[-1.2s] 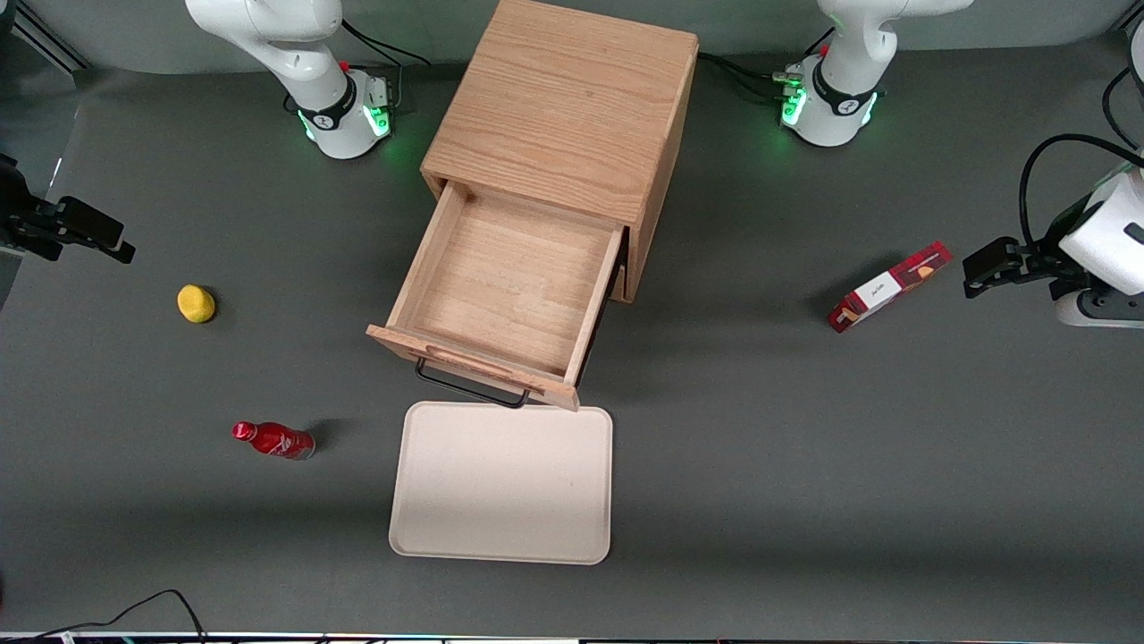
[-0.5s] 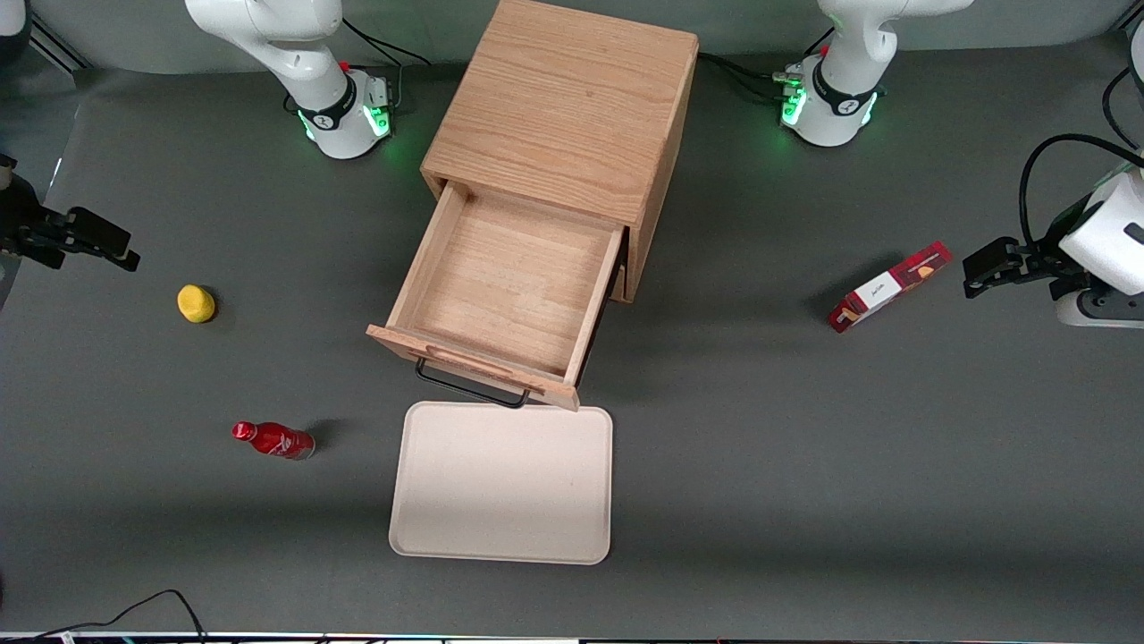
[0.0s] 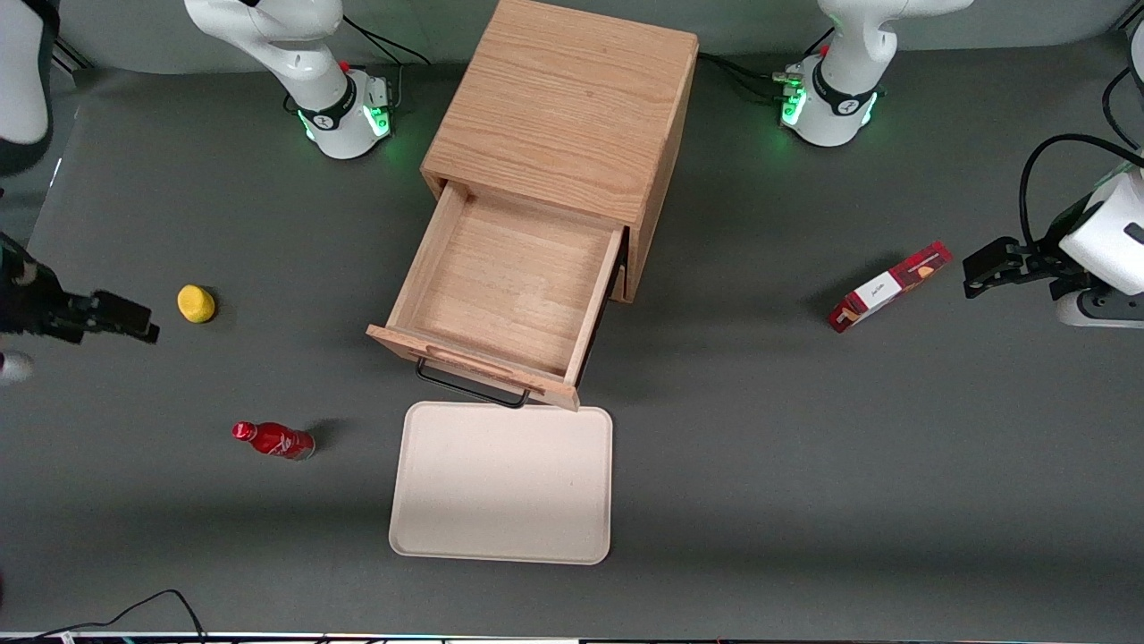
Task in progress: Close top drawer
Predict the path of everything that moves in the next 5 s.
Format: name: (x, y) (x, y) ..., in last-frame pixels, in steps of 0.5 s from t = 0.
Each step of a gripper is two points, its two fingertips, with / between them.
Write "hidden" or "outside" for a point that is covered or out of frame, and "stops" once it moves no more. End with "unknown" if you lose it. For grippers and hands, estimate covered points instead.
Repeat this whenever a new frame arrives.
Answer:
wooden top drawer with black handle: (506, 290) (506, 290) (506, 290) (506, 290) (506, 290) (506, 290) (506, 290) (506, 289) (509, 282) (515, 266) (524, 244)
gripper: (88, 339)/(157, 339) (172, 416)/(236, 402) (262, 439)/(317, 407) (340, 437)/(381, 393) (388, 425)/(425, 380) (412, 422)/(447, 376) (426, 420)/(460, 375) (432, 422)/(465, 378) (440, 417)/(472, 372) (451, 401)/(481, 356) (458, 375)/(488, 328)

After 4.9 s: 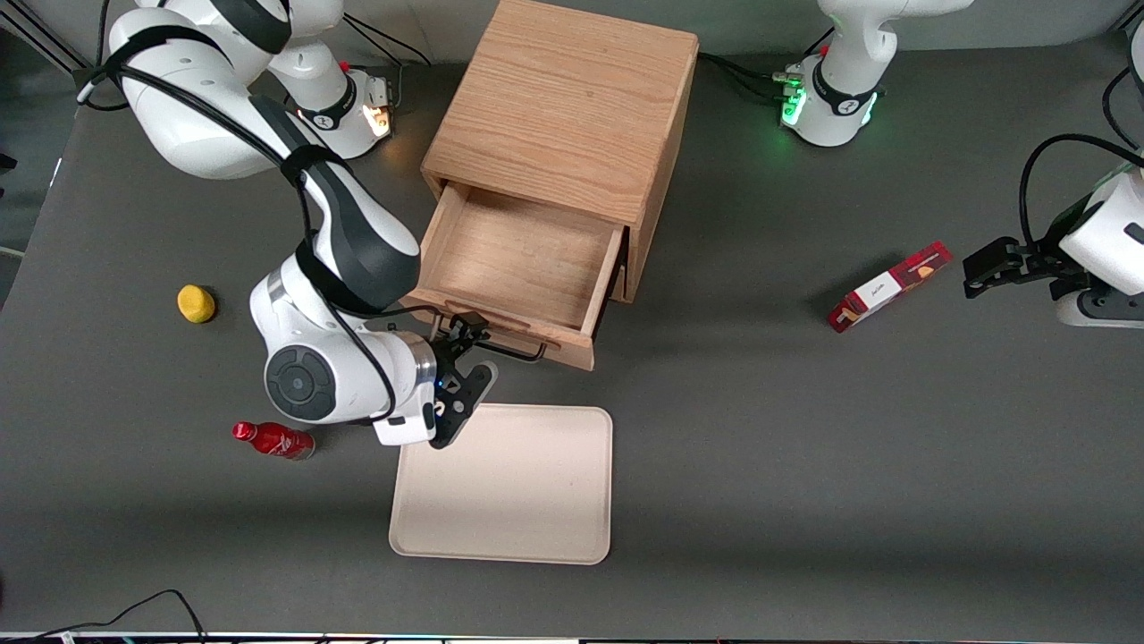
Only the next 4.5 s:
wooden top drawer with black handle: (522, 249) (529, 228) (535, 208) (543, 188) (550, 168) (555, 155) stops
gripper: (455, 381)/(485, 334) (465, 359)/(495, 312) (472, 335)/(500, 288) (479, 315)/(506, 269) (486, 294)/(512, 248) (494, 274)/(521, 228) (495, 272)/(522, 226) (496, 266)/(523, 219) (480, 267)/(509, 218) (347, 314)/(395, 274)

